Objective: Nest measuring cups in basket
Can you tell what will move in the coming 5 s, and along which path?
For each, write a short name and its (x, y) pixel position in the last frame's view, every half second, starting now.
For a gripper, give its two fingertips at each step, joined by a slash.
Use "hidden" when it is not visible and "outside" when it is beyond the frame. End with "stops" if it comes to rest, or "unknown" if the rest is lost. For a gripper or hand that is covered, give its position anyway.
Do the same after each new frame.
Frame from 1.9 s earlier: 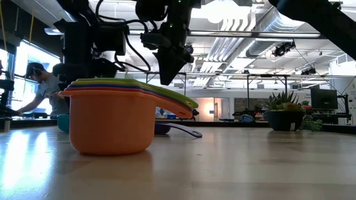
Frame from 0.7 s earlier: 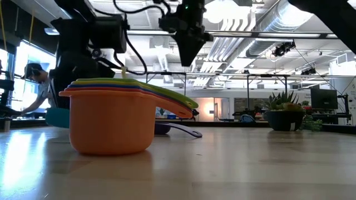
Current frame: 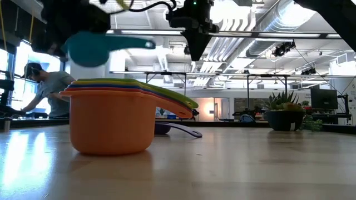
teal measuring cup: (97, 48) (116, 8) (130, 19) (129, 31) (116, 44) (123, 58) (124, 64) (125, 81) (125, 91) stops
robot's left gripper: (84, 64)/(84, 63) (100, 28)/(100, 28) (119, 37)/(119, 37) (119, 53)/(120, 53) (94, 68)/(94, 68) (101, 79)/(101, 79) (101, 81)/(104, 79) (98, 82)/(105, 78) (99, 85)/(110, 77) (98, 75)/(108, 67) (74, 59)/(80, 54)
robot's right gripper: (194, 61)/(197, 60) (198, 58)/(199, 58) (204, 39)/(206, 39) (204, 39)/(206, 39) (204, 39)/(206, 39) stops

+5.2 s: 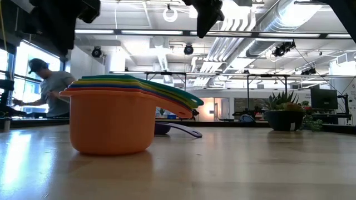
purple measuring cup: (168, 129) (168, 129) (168, 129) (168, 129) (168, 129) (168, 129) (169, 129) (174, 113) (168, 91) (146, 57) (136, 41)
robot's left gripper: (68, 55)/(72, 51) (55, 55)/(57, 54) (60, 52)/(61, 51) (57, 49)/(60, 48) (58, 49)/(60, 48) (58, 49)/(60, 48) (58, 49)/(60, 48) (58, 49)/(60, 48) (55, 52)/(58, 51) (47, 67)/(50, 65) (64, 64)/(67, 61)
robot's right gripper: (199, 37)/(201, 38) (190, 33)/(194, 36) (170, 49)/(176, 52) (163, 80)/(169, 81) (158, 105)/(165, 106) (160, 121)/(167, 120) (166, 126)/(167, 126) (170, 123)/(170, 123) (166, 88)/(166, 88) (138, 52)/(138, 52) (126, 35)/(126, 35)

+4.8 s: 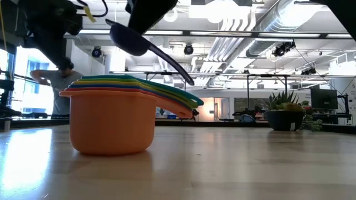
purple measuring cup: (139, 45) (132, 35) (138, 54) (137, 58) (126, 85) stops
robot's left gripper: (59, 65)/(62, 62) (63, 66)/(67, 63) (61, 67)/(65, 64) (61, 67)/(65, 64) (61, 67)/(65, 64) (61, 67)/(65, 64) (54, 64)/(57, 60) (52, 63)/(54, 59) stops
robot's right gripper: (129, 41)/(129, 41) (120, 30)/(120, 30) (125, 49)/(125, 49) (125, 53)/(125, 53) (124, 52)/(122, 54) (141, 59)/(139, 61) (148, 64)/(147, 67) (156, 62)/(153, 71) (171, 67)/(161, 78) (166, 69)/(154, 78) (177, 98)/(163, 100)

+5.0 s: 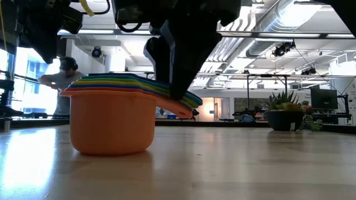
teal measuring cup: (125, 91) (122, 91) (112, 87) (109, 87) (118, 93) (127, 98) (132, 102) (134, 106) (131, 106) stops
purple measuring cup: (126, 85) (123, 85) (113, 82) (111, 83) (119, 89) (128, 95) (132, 100) (135, 103) (131, 103) stops
orange measuring cup: (116, 119) (115, 120) (102, 113) (99, 111) (110, 114) (120, 117) (125, 118) stops
red measuring cup: (120, 110) (118, 110) (106, 104) (104, 103) (113, 107) (123, 111) (128, 113) stops
blue measuring cup: (121, 105) (119, 105) (108, 100) (105, 99) (115, 103) (124, 108) (129, 110) stops
yellow measuring cup: (122, 100) (120, 100) (109, 95) (107, 94) (116, 99) (125, 105) (130, 108) stops
green measuring cup: (124, 96) (121, 96) (111, 91) (108, 90) (117, 96) (126, 101) (131, 105) (133, 108) (130, 108) stops
robot's right gripper: (177, 98)/(163, 100) (170, 101)/(157, 101) (166, 107)/(159, 108) (157, 103)/(155, 106) (150, 105)/(152, 103) (148, 107)/(154, 105) (152, 109)/(158, 108) (148, 108)/(158, 109) (142, 93)/(156, 98) stops

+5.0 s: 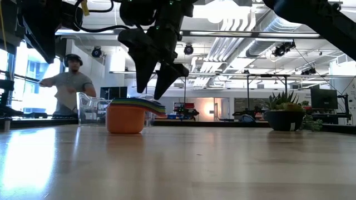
teal measuring cup: (131, 106) (131, 106) (131, 106) (130, 106) (130, 106) (130, 106) (131, 106) (126, 96) (128, 81) (130, 69) (129, 56)
purple measuring cup: (131, 103) (131, 103) (131, 103) (131, 103) (131, 103) (131, 103) (131, 103) (127, 94) (129, 79) (131, 68) (130, 55)
orange measuring cup: (127, 119) (127, 119) (127, 119) (126, 119) (126, 119) (126, 119) (127, 119) (123, 109) (124, 93) (126, 79) (124, 62)
red measuring cup: (128, 115) (128, 115) (128, 115) (128, 115) (128, 115) (128, 115) (128, 115) (124, 106) (126, 89) (128, 76) (126, 60)
blue measuring cup: (129, 113) (129, 113) (129, 113) (129, 113) (128, 113) (128, 113) (129, 113) (125, 103) (126, 87) (128, 74) (127, 59)
yellow measuring cup: (130, 110) (130, 110) (130, 110) (129, 110) (129, 110) (129, 110) (129, 110) (125, 101) (127, 85) (129, 73) (127, 58)
green measuring cup: (130, 108) (130, 108) (130, 108) (130, 108) (130, 108) (130, 108) (130, 108) (126, 98) (128, 83) (130, 71) (128, 57)
robot's left gripper: (53, 63)/(53, 59) (53, 63)/(54, 59) (53, 63)/(54, 59) (55, 63)/(55, 60) (55, 63)/(55, 60) (55, 63)/(55, 60) (55, 63)/(55, 60) (59, 64)/(60, 62) (65, 67)/(66, 65) (74, 69)/(77, 67) (89, 69)/(92, 67)
robot's right gripper: (141, 92)/(156, 99) (139, 95)/(155, 100) (138, 106)/(154, 110) (140, 117)/(156, 119) (144, 117)/(153, 118) (144, 117)/(153, 118) (145, 117)/(153, 118) (145, 113)/(152, 114) (143, 95)/(149, 97) (140, 82)/(146, 85) (131, 68)/(136, 71)

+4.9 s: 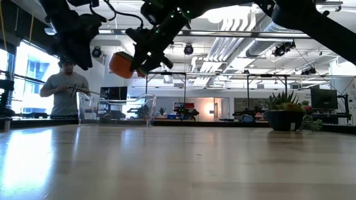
teal measuring cup: (127, 60) (132, 46) (134, 41) (134, 51) (132, 70) (133, 83) (138, 86) (143, 89) (151, 90) (147, 84) (152, 91)
purple measuring cup: (128, 59) (133, 46) (135, 40) (135, 50) (132, 69) (133, 82) (139, 85) (144, 88) (152, 89) (148, 83) (153, 90)
orange measuring cup: (123, 66) (128, 50) (130, 44) (129, 54) (127, 74) (128, 88) (134, 92) (140, 97) (149, 97) (144, 91) (150, 100)
red measuring cup: (125, 64) (130, 49) (131, 43) (131, 53) (129, 73) (130, 87) (135, 91) (141, 95) (150, 95) (145, 89) (151, 97)
blue measuring cup: (125, 63) (130, 48) (132, 43) (131, 53) (129, 72) (130, 86) (136, 89) (141, 93) (150, 94) (146, 88) (151, 95)
yellow measuring cup: (126, 62) (131, 48) (132, 42) (132, 52) (130, 72) (131, 85) (137, 88) (142, 92) (151, 92) (146, 86) (152, 94)
green measuring cup: (127, 61) (132, 47) (133, 42) (133, 51) (131, 71) (132, 84) (137, 87) (142, 90) (151, 91) (147, 85) (152, 92)
clear plastic basket: (116, 111) (116, 111) (116, 111) (116, 111) (116, 111) (117, 111) (122, 111) (126, 111) (137, 111) (140, 111) (140, 111)
robot's left gripper: (87, 69)/(90, 67) (90, 70)/(94, 68) (88, 71)/(92, 70) (88, 71)/(92, 70) (88, 71)/(92, 70) (89, 71)/(92, 70) (99, 70)/(102, 70) (99, 79)/(102, 78) stops
robot's right gripper: (132, 71)/(137, 75) (132, 58)/(137, 61) (135, 52)/(140, 55) (132, 59)/(136, 62) (130, 82)/(135, 84) (130, 89)/(135, 92) (132, 88)/(137, 91) (143, 98)/(148, 100) (158, 105)/(163, 105) (154, 92)/(159, 94) (159, 102)/(163, 102)

